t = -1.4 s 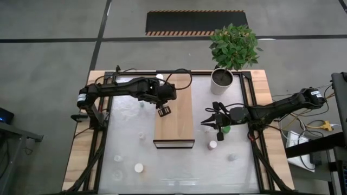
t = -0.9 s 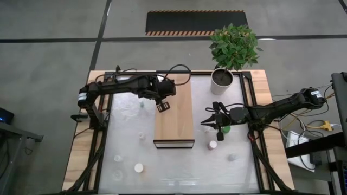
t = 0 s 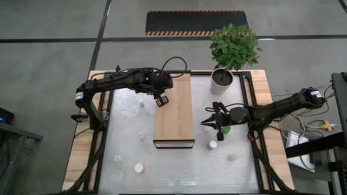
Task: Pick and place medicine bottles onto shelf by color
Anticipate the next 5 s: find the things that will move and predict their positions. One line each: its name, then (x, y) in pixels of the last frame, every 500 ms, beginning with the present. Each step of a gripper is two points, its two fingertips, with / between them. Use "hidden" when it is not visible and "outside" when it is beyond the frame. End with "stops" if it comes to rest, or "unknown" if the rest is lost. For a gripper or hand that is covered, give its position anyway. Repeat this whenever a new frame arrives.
robot's left gripper: (162, 89)/(162, 89) (170, 103)/(170, 104) (172, 128)/(172, 129) (176, 130)/(176, 131) (168, 124)/(168, 125) (164, 122)/(164, 122) (162, 120)/(162, 120) (157, 112)/(157, 113) stops
robot's right gripper: (200, 124)/(200, 123) (200, 124)/(200, 123) (200, 124)/(200, 123) (200, 123)/(200, 123) (201, 124)/(201, 121) (214, 134)/(215, 128) (211, 134)/(211, 128) (211, 133)/(212, 123) (208, 132)/(209, 123) (207, 132)/(208, 123) (206, 131)/(207, 125)

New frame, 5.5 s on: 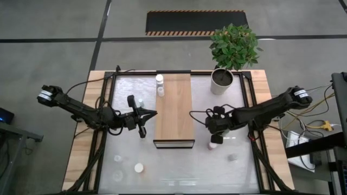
robot's left gripper: (157, 112)/(157, 112) (157, 112)/(157, 113) (157, 112)/(157, 113) (156, 113)/(156, 113) (150, 111)/(150, 111) stops
robot's right gripper: (209, 129)/(209, 124) (207, 122)/(207, 117) (199, 119)/(199, 114) (190, 113)/(189, 108) (179, 109)/(179, 104) (176, 103)/(176, 98) (176, 103)/(176, 97) (176, 100)/(176, 94) (190, 101)/(190, 96) (183, 105)/(183, 101) (178, 102)/(178, 102)

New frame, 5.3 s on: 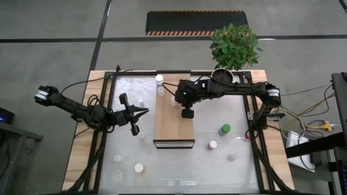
small white bottle with yellowish label: (174, 101) (168, 100) hidden (148, 109) (148, 109) (148, 108) (148, 108) (148, 108) (147, 108) hidden hidden
robot's left gripper: (148, 109)/(148, 110) (148, 109)/(148, 110) (148, 109)/(148, 110) (146, 102)/(147, 104) (140, 94)/(143, 100) (141, 97)/(144, 102) (141, 99)/(144, 103) (141, 97)/(142, 100) (158, 106)/(159, 109) (165, 109)/(166, 113) (162, 111)/(163, 114)
robot's right gripper: (179, 102)/(179, 102) (170, 100)/(170, 100) (171, 101)/(171, 101) (187, 110)/(187, 110) (194, 120)/(194, 120) (196, 122)/(196, 122) (196, 122)/(196, 122) (199, 123)/(199, 123) (203, 122)/(203, 122) (207, 122)/(207, 122) (209, 122)/(209, 122)

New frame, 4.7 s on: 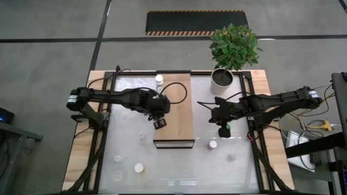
pink bottle with white cap: (212, 145) (212, 145) (212, 145) (212, 145) (212, 145) (212, 145) (212, 145) (201, 126) (193, 109) (186, 94) (180, 79)
robot's left gripper: (162, 110)/(163, 114) (161, 111)/(163, 115) (160, 109)/(161, 115) (164, 109)/(166, 115) (172, 112)/(173, 119) (172, 110)/(173, 117) (171, 113)/(172, 120) (169, 113)/(170, 120) (161, 108)/(162, 116) (156, 107)/(157, 114) (156, 107)/(157, 114)
robot's right gripper: (209, 122)/(209, 122) (209, 122)/(209, 122) (211, 124)/(211, 124) (215, 140)/(214, 138) (215, 150)/(213, 139) (213, 148)/(211, 140) (213, 147)/(212, 141) (206, 130)/(206, 123) (185, 105)/(186, 99) (178, 84)/(179, 78) (179, 81)/(181, 76)

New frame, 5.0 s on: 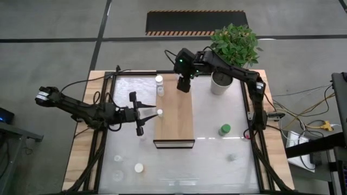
robot's left gripper: (156, 107)/(157, 114) (156, 107)/(157, 114) (156, 107)/(157, 114) (156, 105)/(157, 111) (151, 97)/(151, 97) (150, 88)/(150, 88) (155, 82)/(155, 82) (156, 80)/(156, 80) (153, 81)/(153, 81) (156, 105)/(156, 105) (156, 106)/(156, 106)
robot's right gripper: (179, 81)/(181, 76) (179, 83)/(181, 77) (179, 82)/(181, 75) (181, 86)/(183, 78) (196, 115)/(196, 111) (203, 123)/(203, 122) (203, 124)/(202, 123) (203, 124)/(203, 123) (205, 130)/(205, 129) (217, 146)/(216, 144) (234, 159)/(236, 156)

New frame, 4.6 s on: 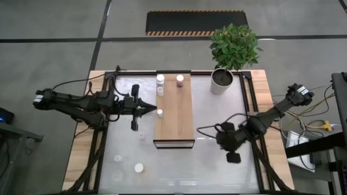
robot's left gripper: (157, 107)/(157, 107) (156, 105)/(156, 105) (155, 105)/(155, 105) (155, 105)/(155, 105) (159, 108)/(159, 108) (164, 115)/(164, 115) (163, 117)/(163, 117) (162, 118)/(162, 118) (158, 116)/(158, 116) (155, 114)/(155, 114) (155, 114)/(155, 114)
robot's right gripper: (221, 149)/(221, 148) (234, 159)/(237, 155) (233, 162)/(238, 155) (232, 160)/(235, 156) (232, 162)/(234, 158) (220, 141)/(222, 136) (203, 115)/(205, 110) (192, 107)/(193, 102) (190, 106)/(191, 101) (183, 106)/(184, 101) (181, 113)/(182, 108)

